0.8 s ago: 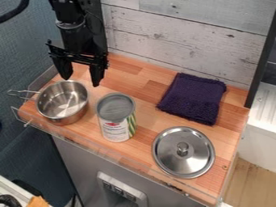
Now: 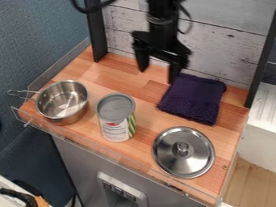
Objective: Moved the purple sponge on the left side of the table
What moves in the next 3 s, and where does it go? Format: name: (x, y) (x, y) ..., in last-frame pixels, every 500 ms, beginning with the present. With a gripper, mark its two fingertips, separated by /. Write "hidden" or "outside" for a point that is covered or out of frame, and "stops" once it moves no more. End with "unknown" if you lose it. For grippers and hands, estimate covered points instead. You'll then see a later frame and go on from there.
purple cloth sponge: (193, 98) (193, 98) (182, 95) (169, 91) (148, 85) (129, 79) (117, 76)
black robot gripper: (142, 71)/(171, 83) (169, 91)/(198, 101) (164, 92)/(191, 102) (151, 88)/(176, 98) (133, 82)/(154, 92) (114, 76)/(133, 86) (102, 73)/(121, 82)

